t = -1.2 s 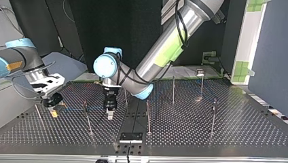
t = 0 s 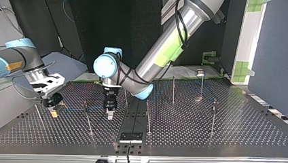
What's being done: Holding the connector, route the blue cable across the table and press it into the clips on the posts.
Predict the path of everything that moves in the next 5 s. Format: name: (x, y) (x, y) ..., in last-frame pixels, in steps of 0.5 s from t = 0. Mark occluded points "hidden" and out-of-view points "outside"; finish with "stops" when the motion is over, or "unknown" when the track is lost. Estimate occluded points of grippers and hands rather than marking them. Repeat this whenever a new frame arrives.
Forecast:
robot's left gripper: (109, 115) (110, 114) (112, 109) (112, 109) (112, 109) (101, 98) (101, 89) (103, 88) (114, 87) (120, 81) (124, 73)
robot's right gripper: (60, 110) (60, 110) (60, 110) (64, 105) (65, 105) (54, 113) (54, 113) (56, 112) (60, 112) stops

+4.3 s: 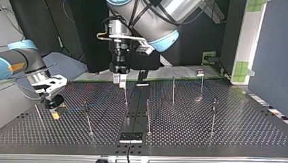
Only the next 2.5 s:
robot's left gripper: (119, 84) (123, 76) (126, 68) (131, 63) stops

